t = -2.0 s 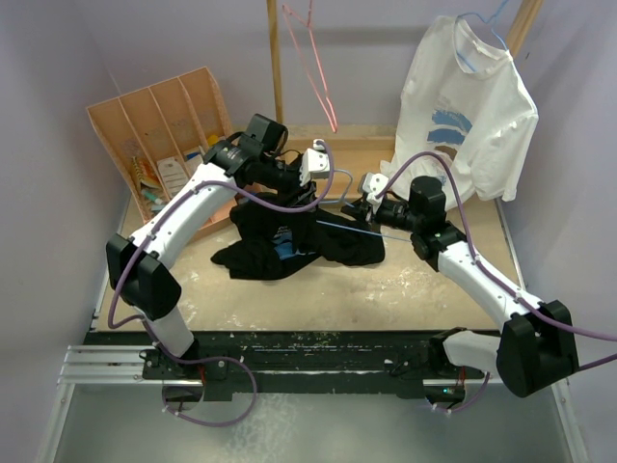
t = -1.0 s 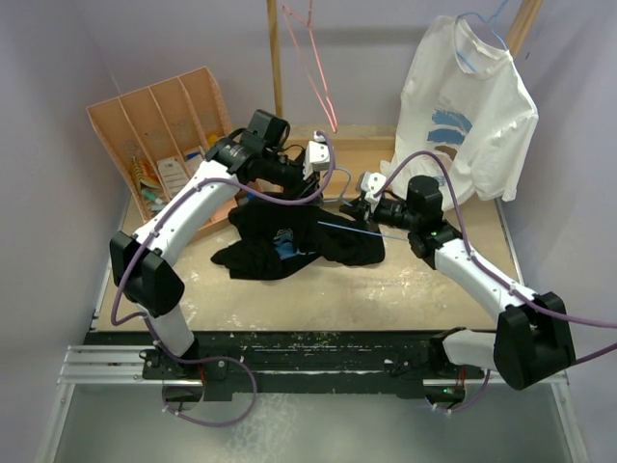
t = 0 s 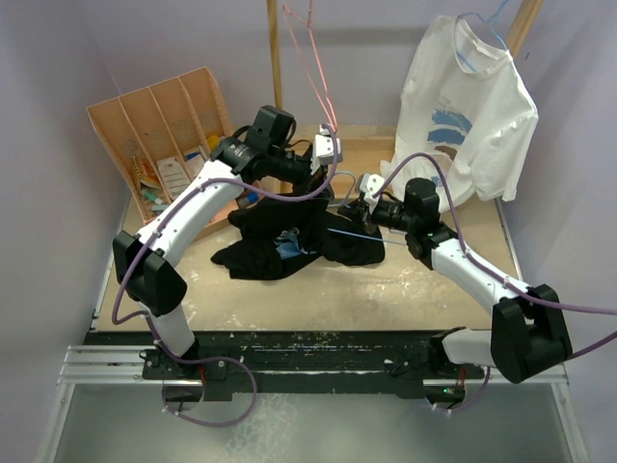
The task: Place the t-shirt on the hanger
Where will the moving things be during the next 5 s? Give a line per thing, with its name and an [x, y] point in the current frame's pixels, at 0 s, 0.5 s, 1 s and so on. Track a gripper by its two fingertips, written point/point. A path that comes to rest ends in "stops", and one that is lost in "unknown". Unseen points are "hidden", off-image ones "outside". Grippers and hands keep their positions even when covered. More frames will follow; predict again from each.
robot's left gripper: [335, 197]/[335, 197] [346, 201]/[346, 201] [350, 205]/[350, 205] [349, 213]/[349, 223] [343, 202]/[344, 224] [312, 192]/[312, 207] [314, 204]/[314, 209] [322, 207]/[322, 207] [339, 207]/[339, 207] [338, 207]/[338, 212] [335, 210]/[334, 221]

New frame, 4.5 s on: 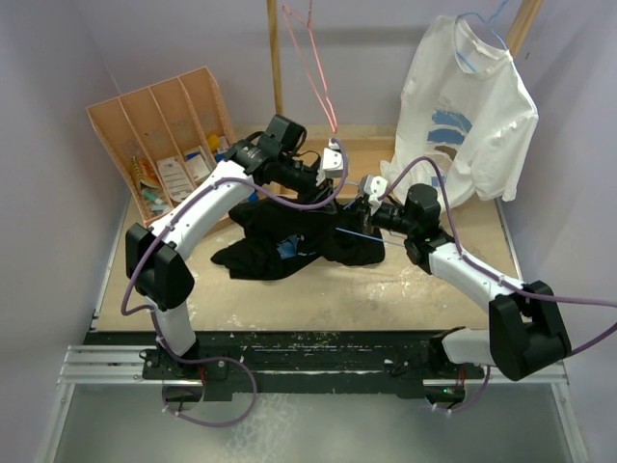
black t-shirt with blue print: [295, 237] [295, 238] [294, 239] [294, 240] [293, 241] [293, 241] [286, 244] [277, 247] [275, 246] [280, 241] [281, 241]
light blue wire hanger: [340, 218] [340, 221] [340, 223] [338, 225] [334, 227] [334, 221] [329, 221] [322, 225] [323, 221] [331, 206] [336, 205]
robot's left gripper: [338, 207]/[337, 212] [335, 211]/[333, 222] [332, 219]/[332, 219] [326, 226]/[326, 226] [321, 228]/[321, 228] [321, 224]/[321, 224] [317, 217]/[317, 217] [302, 228]/[302, 228] [302, 224]/[302, 224] [324, 209]/[324, 209] [327, 208]/[327, 208]
robot's right gripper: [333, 211]/[333, 211] [332, 211]/[332, 211] [331, 214]/[331, 214] [325, 223]/[325, 220] [324, 229]/[324, 218] [337, 223]/[340, 207] [348, 194]/[359, 174] [378, 165]/[392, 161] [365, 192]/[372, 191] [353, 200]/[358, 198] [348, 204]/[351, 204]

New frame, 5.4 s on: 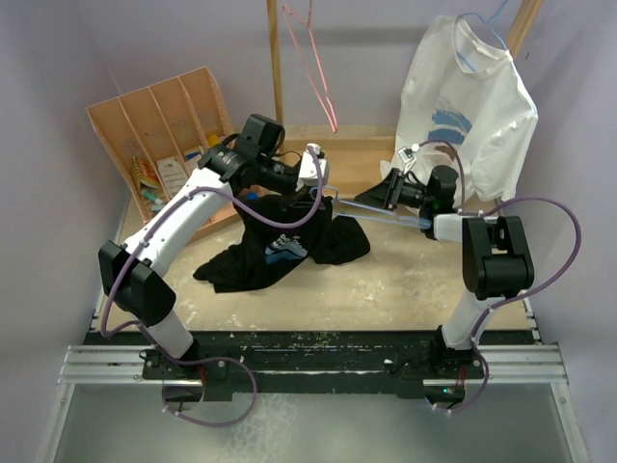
black t-shirt with blue print: [282, 243] [284, 241] [284, 240] [284, 240] [285, 241] [287, 241] [290, 241] [295, 237] stops
robot's left gripper: [326, 205]/[326, 205] [324, 195]/[324, 195] [325, 200]/[325, 200] [324, 200]/[324, 200] [324, 200]/[324, 200] [321, 206]/[321, 206] [321, 206]/[321, 206] [323, 195]/[323, 195] [324, 191]/[324, 191] [327, 191]/[327, 191] [331, 203]/[331, 203]
robot's right gripper: [355, 198]/[357, 199] [355, 196]/[357, 197] [338, 208]/[341, 209] [334, 218]/[336, 218] [338, 223]/[338, 223] [369, 201]/[369, 201] [391, 205]/[391, 205] [400, 207]/[400, 207] [402, 211]/[402, 211] [400, 206]/[400, 206] [394, 206]/[394, 206]

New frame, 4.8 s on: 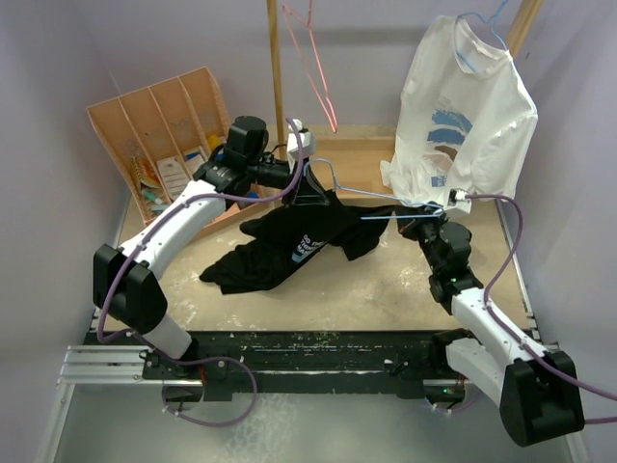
light blue wire hanger: [345, 202] [342, 192] [337, 191] [331, 196] [327, 197] [327, 195] [326, 193] [326, 193] [326, 193] [326, 197] [325, 201]
robot's left gripper: [330, 198]/[330, 198] [331, 202]/[331, 202] [322, 192]/[322, 192] [314, 201]/[314, 201] [313, 201]/[313, 201] [314, 199]/[314, 199] [314, 197]/[314, 197] [314, 197]/[314, 197] [314, 198]/[314, 198] [309, 201]/[309, 201] [307, 211]/[307, 211]
robot's right gripper: [396, 206]/[396, 206] [393, 205]/[393, 205] [396, 208]/[396, 208] [415, 189]/[415, 189] [410, 189]/[417, 191] [379, 216]/[391, 221] [346, 232]/[360, 235] [343, 238]/[348, 239] [370, 230]/[370, 230] [407, 215]/[407, 215] [413, 199]/[413, 199]

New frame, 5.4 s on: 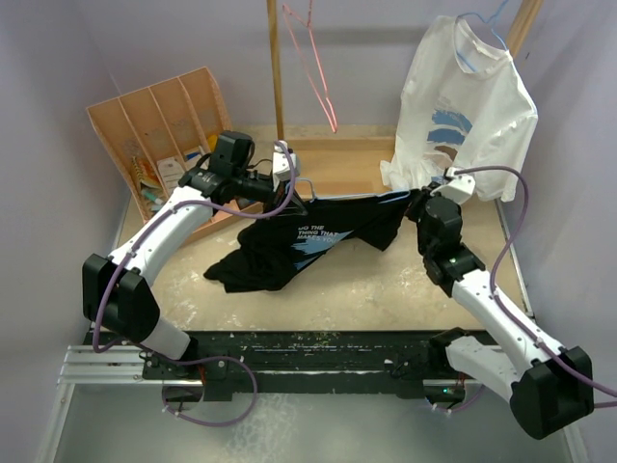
black t-shirt with blue print: [306, 236] [318, 225] [330, 214] [331, 214] [332, 213] [333, 212] [333, 216] [330, 224] [332, 231] [327, 229] [323, 225]
light blue wire hanger: [325, 204] [330, 192] [345, 173] [354, 167] [354, 165] [354, 166] [352, 173] [347, 186] [338, 199] [332, 200] [330, 198]
robot's left gripper: [307, 211]/[307, 211] [310, 201]/[310, 201] [336, 179]/[336, 179] [341, 173]/[341, 173] [342, 170]/[342, 170] [340, 169]/[340, 169] [340, 177]/[340, 177] [335, 189]/[335, 189] [327, 196]/[327, 196] [323, 195]/[323, 195] [321, 194]/[321, 194]
robot's right gripper: [420, 191]/[420, 191] [429, 179]/[429, 179] [438, 151]/[438, 151] [407, 158]/[407, 158] [382, 163]/[382, 163] [368, 169]/[369, 169] [346, 172]/[369, 170] [376, 142]/[404, 139] [376, 163]/[396, 148] [369, 185]/[380, 167] [366, 191]/[375, 178]

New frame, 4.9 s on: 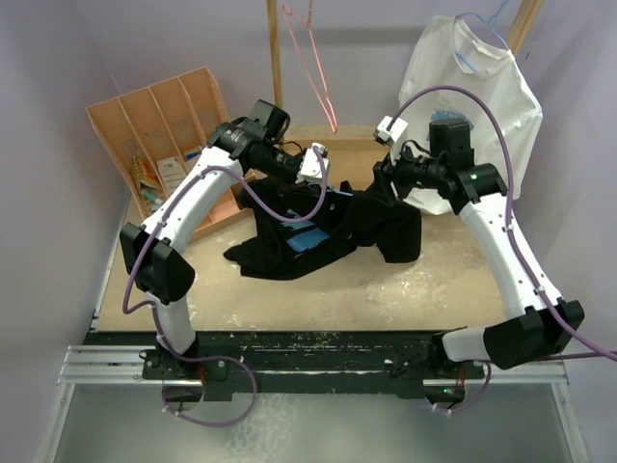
black t-shirt with blue print: [323, 226] [322, 225] [322, 222] [320, 217] [316, 212] [321, 208] [323, 206] [323, 202] [320, 211] [321, 224] [314, 233]
light blue wire hanger: [330, 199] [330, 198] [332, 191] [337, 180] [342, 168] [344, 164] [345, 161] [343, 158] [341, 174] [327, 191] [317, 205]
robot's left gripper: [321, 194]/[321, 194] [321, 192]/[321, 192] [322, 187]/[322, 187] [327, 169]/[327, 169] [331, 171]/[331, 171] [333, 172]/[333, 172] [334, 168]/[334, 168] [334, 164]/[334, 164] [329, 173]/[329, 173] [316, 200]/[316, 200] [305, 205]/[305, 205]
robot's right gripper: [366, 191]/[376, 177] [366, 190]/[367, 187] [370, 191]/[370, 191] [370, 195]/[378, 189] [359, 172]/[378, 169] [353, 174]/[372, 174] [359, 179]/[359, 179] [345, 192]/[351, 191] [395, 156]/[424, 157] [363, 180]/[393, 161] [376, 194]/[397, 167]

